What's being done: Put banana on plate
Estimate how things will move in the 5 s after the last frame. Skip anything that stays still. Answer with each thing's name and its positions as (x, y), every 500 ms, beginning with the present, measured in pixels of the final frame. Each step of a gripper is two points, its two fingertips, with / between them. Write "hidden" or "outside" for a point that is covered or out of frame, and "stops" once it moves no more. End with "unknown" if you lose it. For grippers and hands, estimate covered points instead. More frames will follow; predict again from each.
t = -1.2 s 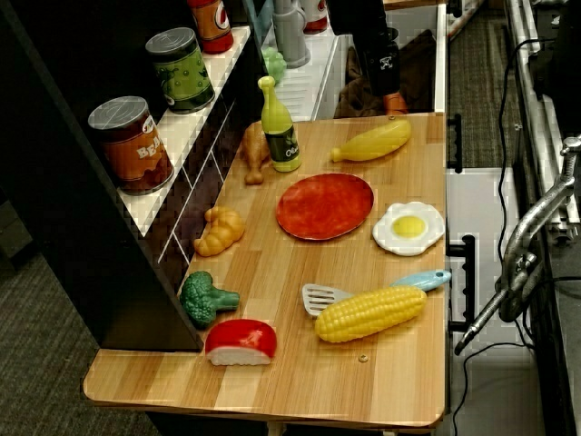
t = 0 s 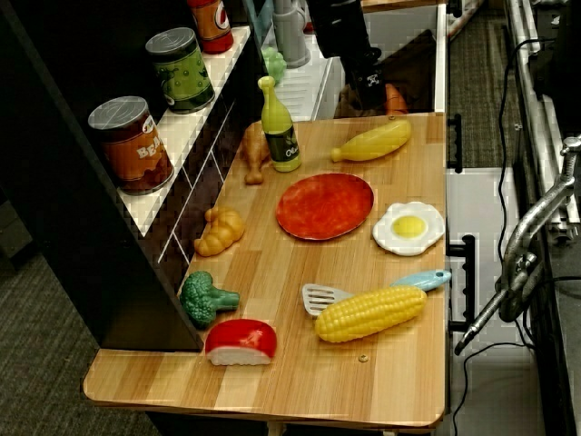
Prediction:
yellow toy banana: (374, 143) (374, 143) (374, 143) (374, 143) (374, 143) (374, 143) (375, 144) (371, 143) (357, 159) (342, 175) (328, 191)
black robot gripper: (375, 106)/(365, 86) (371, 122)/(362, 100) (369, 134)/(360, 111) (372, 141)/(363, 118) (374, 149)/(365, 124) (378, 155)/(368, 132) (382, 161)/(371, 139) (378, 158)/(368, 137) (364, 168)/(354, 148) (350, 177)/(340, 159) (337, 187)/(326, 171)

